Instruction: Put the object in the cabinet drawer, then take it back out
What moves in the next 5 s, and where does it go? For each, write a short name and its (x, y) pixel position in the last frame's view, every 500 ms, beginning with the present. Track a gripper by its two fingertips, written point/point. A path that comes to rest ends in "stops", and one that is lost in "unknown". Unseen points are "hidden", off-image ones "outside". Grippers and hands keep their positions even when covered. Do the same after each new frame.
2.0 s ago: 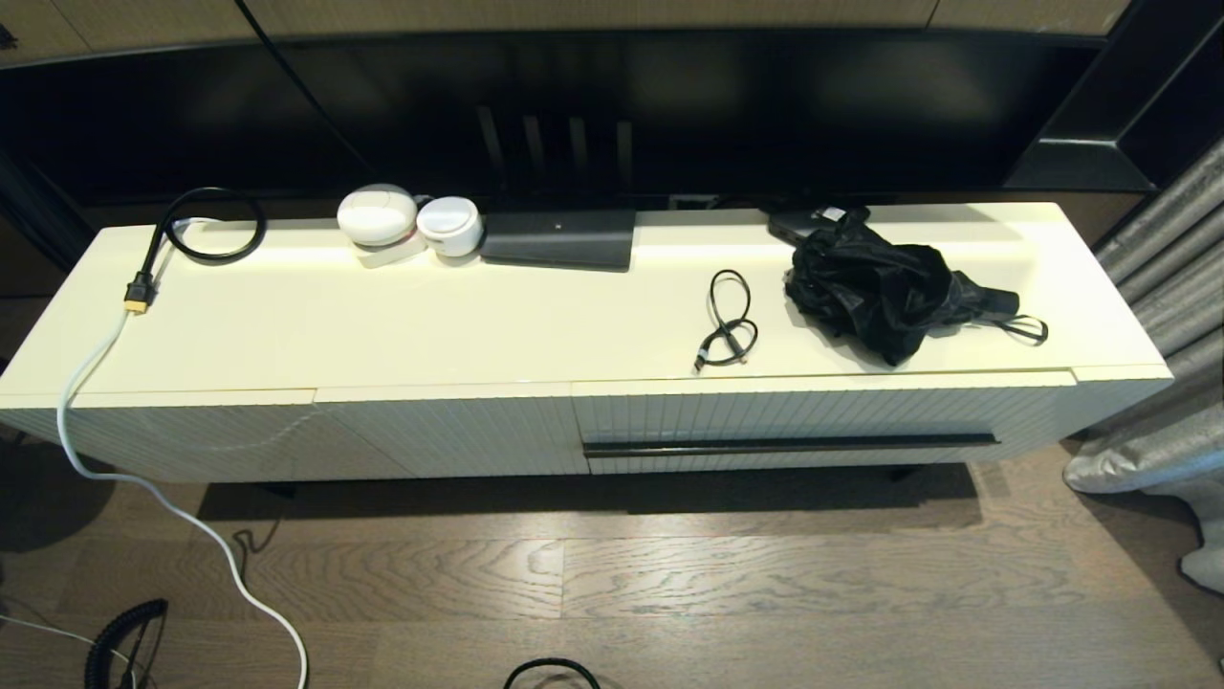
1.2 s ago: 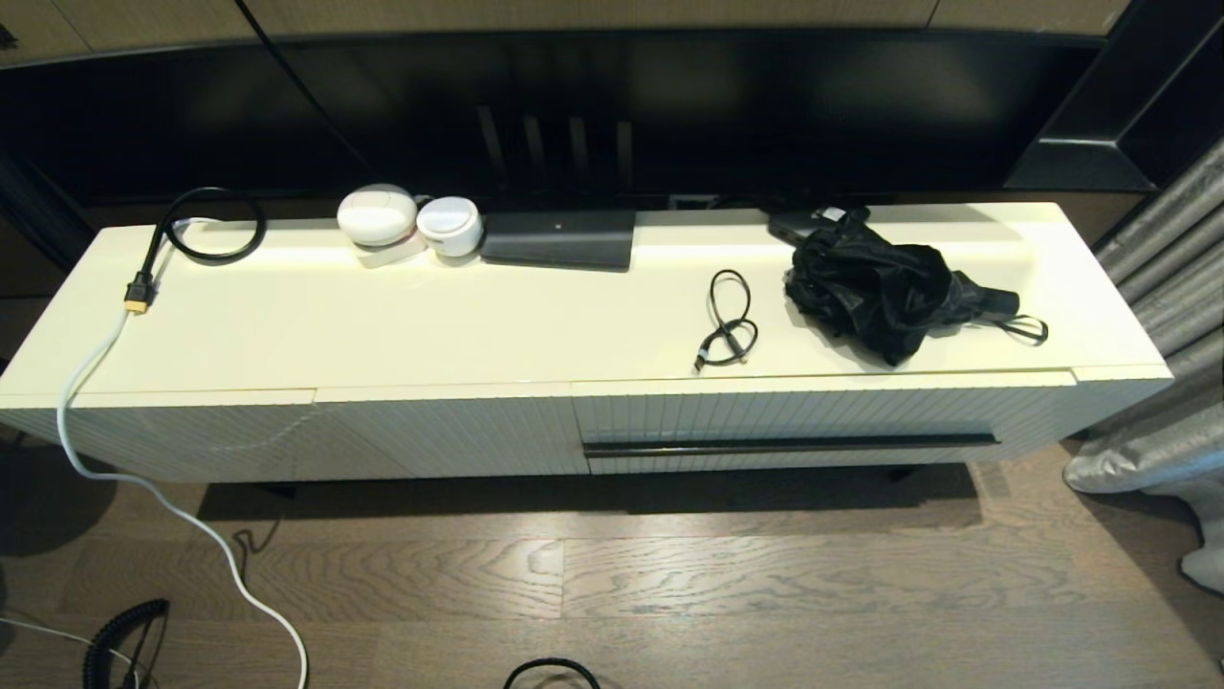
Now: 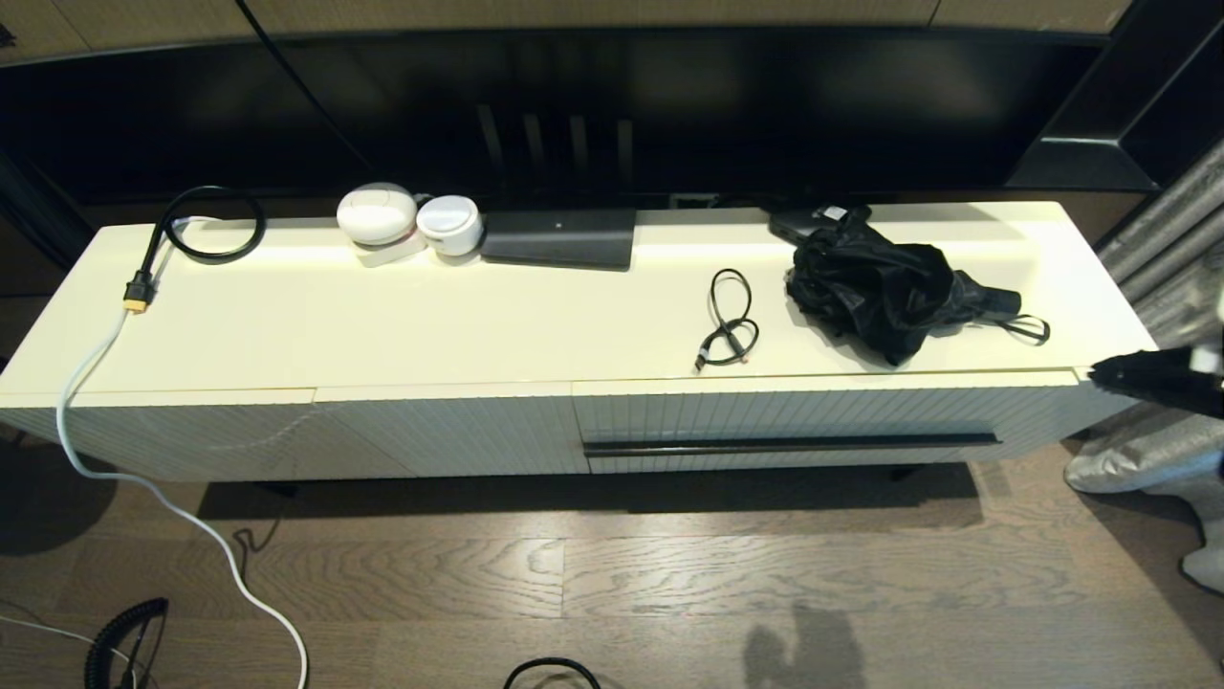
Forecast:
robot's right gripper: (1103, 373)/(1105, 370) (936, 435)/(936, 432) (870, 485)/(869, 483) (845, 508)/(837, 466) (836, 526)/(823, 458) (824, 519)/(814, 446) (814, 503)/(807, 431) (814, 505)/(807, 435) (817, 517)/(809, 445) (826, 549)/(814, 472) (839, 583)/(823, 501)

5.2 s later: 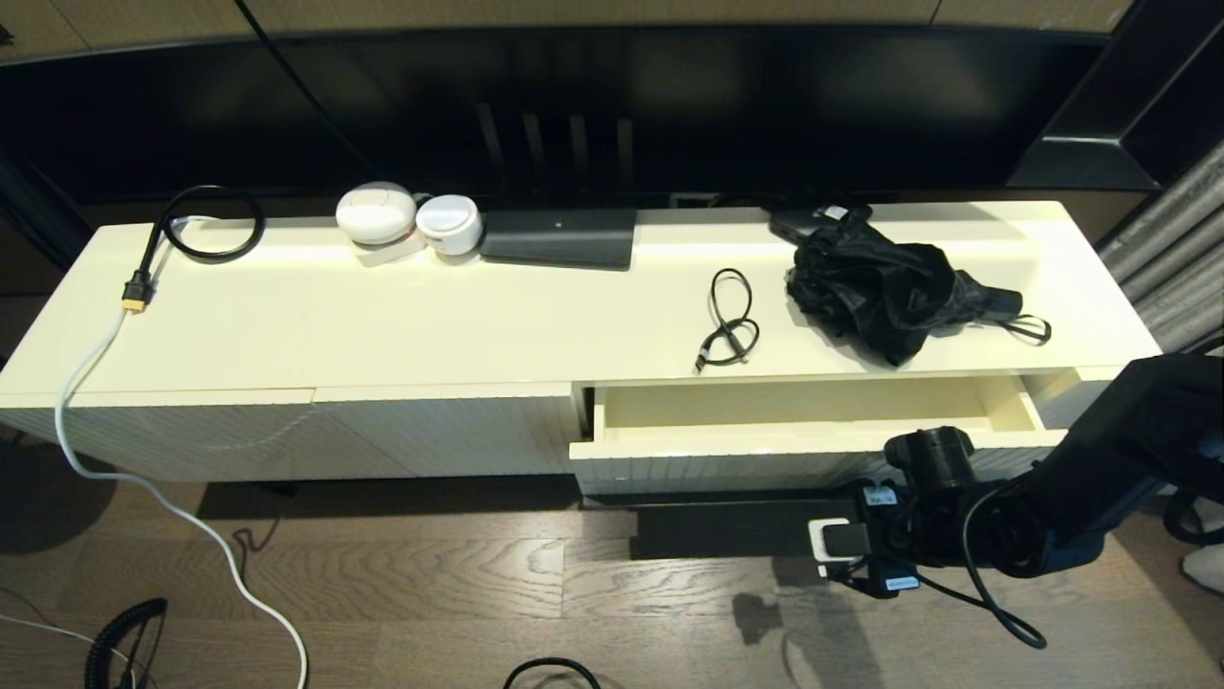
robot's right gripper: (846, 594)/(829, 510) (859, 601)/(844, 512) (901, 616)/(884, 511) (1039, 683)/(1009, 566) (991, 538)/(990, 535) (901, 455)/(901, 452) (876, 426)/(876, 424) (860, 423)/(859, 422) (848, 429)/(848, 427) (865, 454)/(865, 453) (879, 487)/(878, 485)

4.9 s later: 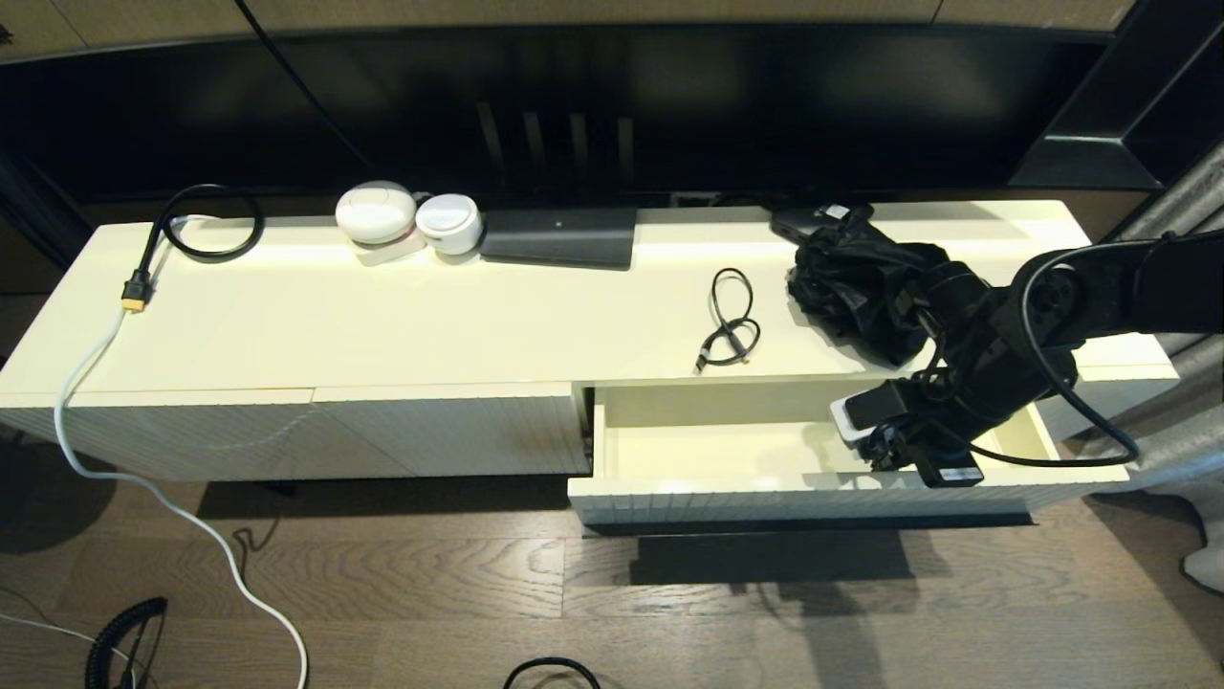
robot's right gripper: (876, 480)/(875, 478) (895, 512)/(894, 510) (922, 553)/(921, 551) (948, 521)/(947, 518) (1079, 460)/(1078, 455) (1022, 432)/(1017, 353) (977, 389)/(976, 298) (911, 345)/(919, 259) (858, 320)/(873, 239) (850, 308)/(866, 240) (863, 307)/(869, 274)

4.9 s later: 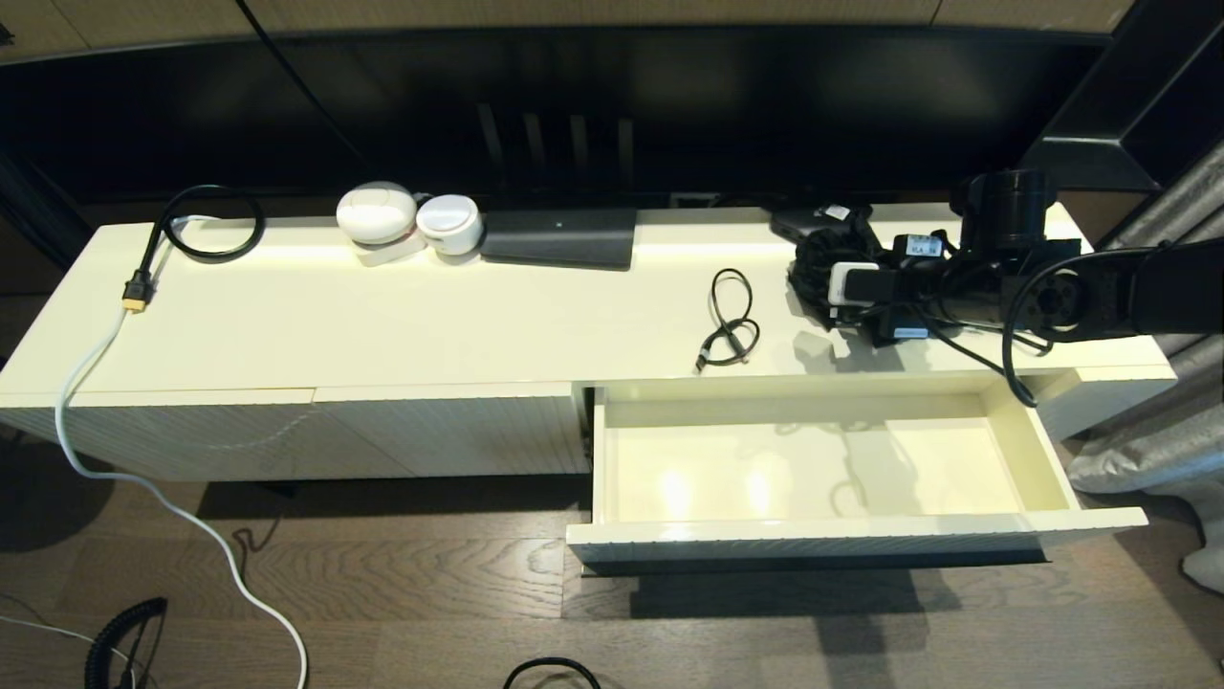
black folding umbrella: (889, 287) (916, 298) (925, 338) (902, 404) (865, 426) (858, 431) (852, 435) (843, 442) (836, 450) stops
robot's right gripper: (860, 307)/(867, 272) (889, 304)/(893, 281) (895, 332)/(900, 304) (881, 415)/(886, 387) (829, 431)/(833, 406) (831, 437)/(830, 414) (830, 437)/(828, 416) (823, 446)/(818, 404) (828, 438)/(834, 367) (868, 459)/(898, 364) (824, 377)/(905, 326)

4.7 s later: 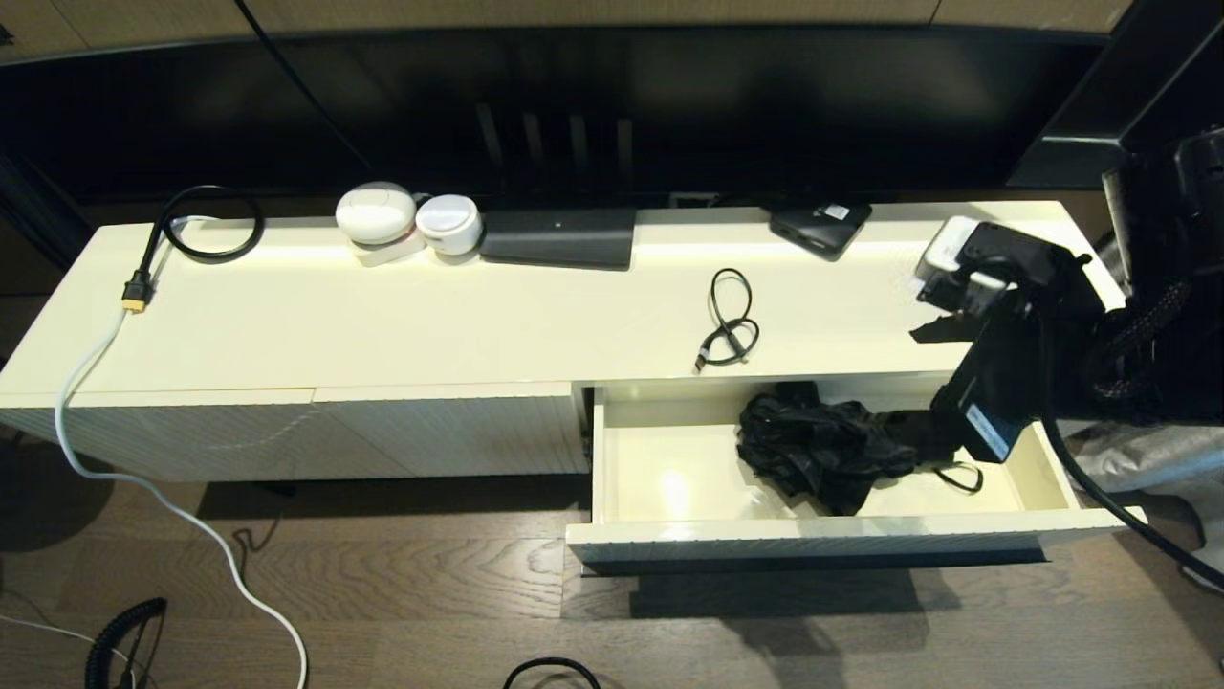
thin black USB cable: (727, 323) (727, 323) (727, 323) (727, 323) (726, 323) (724, 323) (720, 324) (723, 324) (777, 347) (831, 385) (850, 409)
robot's right gripper: (854, 420)/(913, 339) (792, 353)/(878, 320) (713, 340)/(790, 318) (686, 341)/(761, 322) (683, 351)/(756, 332) (684, 345)/(749, 328) (700, 349)/(724, 342) (712, 340)/(716, 338) (770, 355)/(775, 353) (861, 424)/(866, 422) (872, 448)/(878, 447)

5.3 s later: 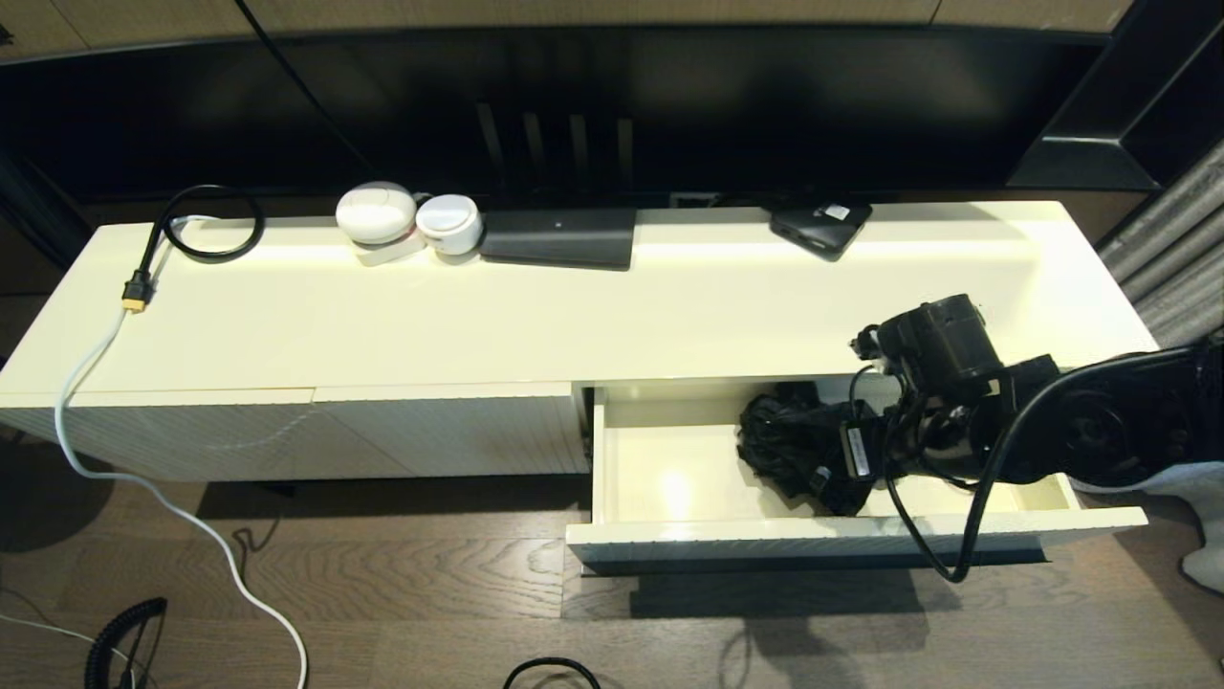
robot's right gripper: (858, 445)/(863, 445) (842, 439)/(847, 439) (824, 442)/(852, 440) (809, 418)/(878, 413) (818, 398)/(906, 392) (870, 414)/(878, 414) (889, 419)/(891, 419) (880, 426)/(882, 426) (904, 420)/(906, 420) (885, 413)/(888, 413) (872, 418)/(874, 418)

